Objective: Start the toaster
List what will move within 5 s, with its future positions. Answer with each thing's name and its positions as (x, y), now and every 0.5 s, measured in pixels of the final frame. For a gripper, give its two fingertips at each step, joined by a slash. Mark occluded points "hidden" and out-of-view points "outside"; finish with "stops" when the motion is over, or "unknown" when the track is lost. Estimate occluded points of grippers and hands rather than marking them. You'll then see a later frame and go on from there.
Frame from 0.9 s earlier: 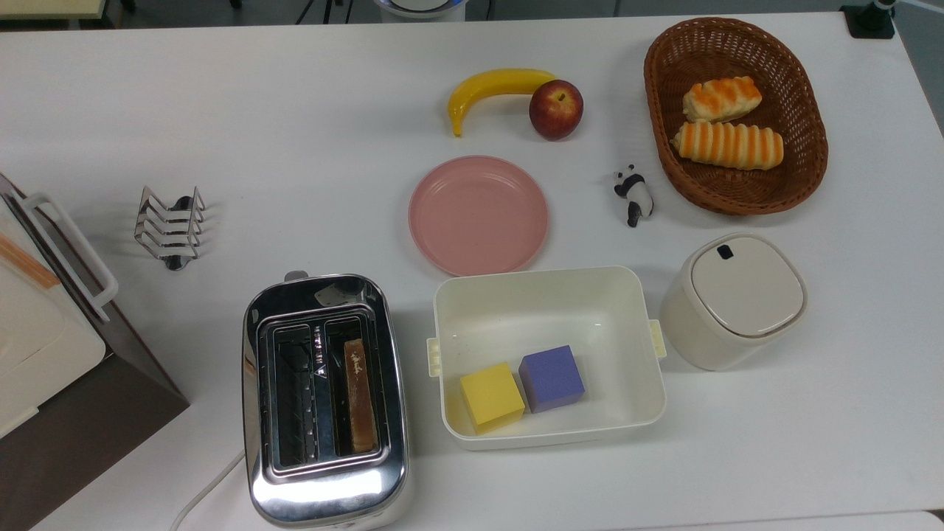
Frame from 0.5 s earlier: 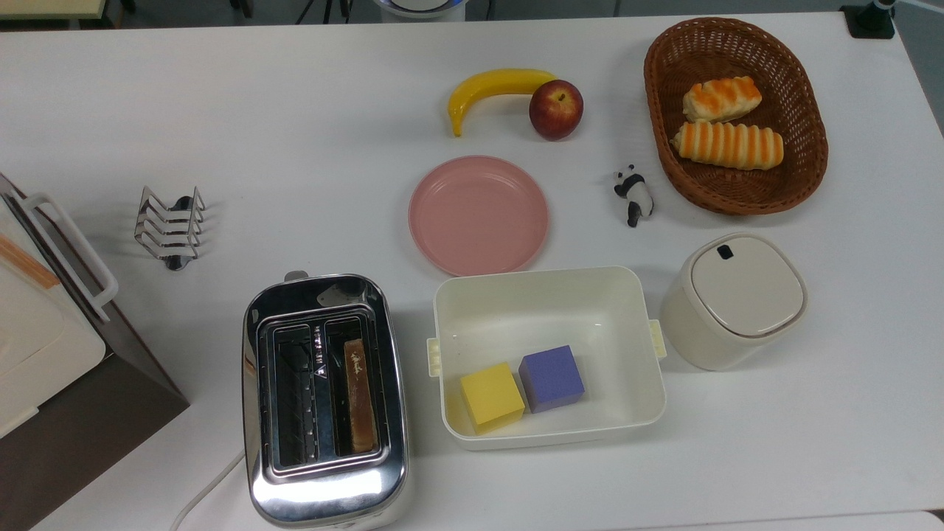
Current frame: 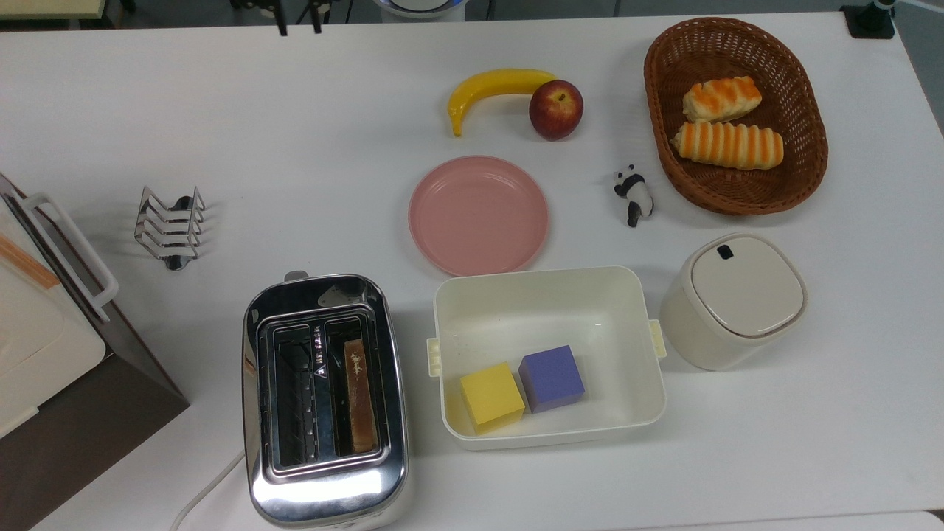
gripper: (285, 32)/(316, 29) (301, 32)/(302, 32) (289, 72)/(289, 72) (275, 168)/(276, 168) (275, 235)/(276, 235) (284, 271)/(285, 271) (295, 293)/(295, 293) (299, 302)/(300, 302) stops

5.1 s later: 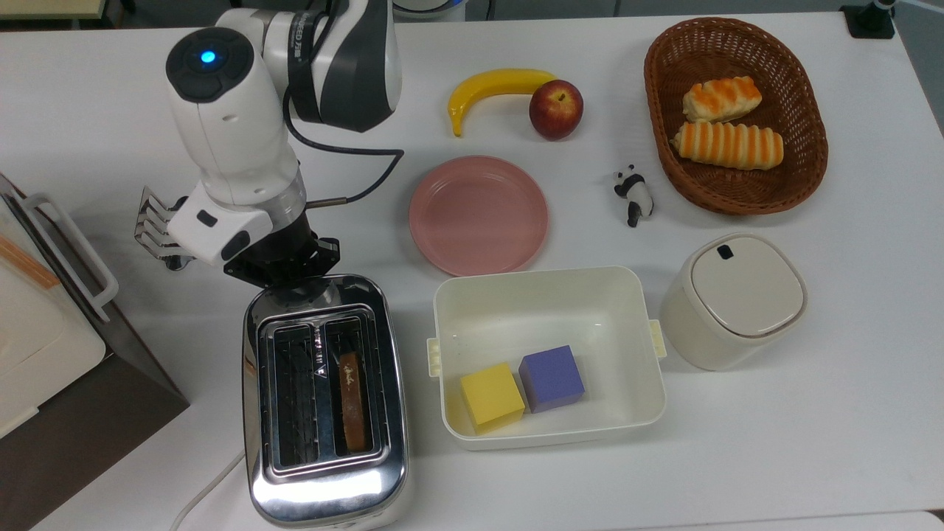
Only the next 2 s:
gripper: (297, 300)/(298, 300) (277, 239)/(278, 239) (302, 167)/(303, 167) (339, 93)/(340, 93) (341, 9)/(349, 8)

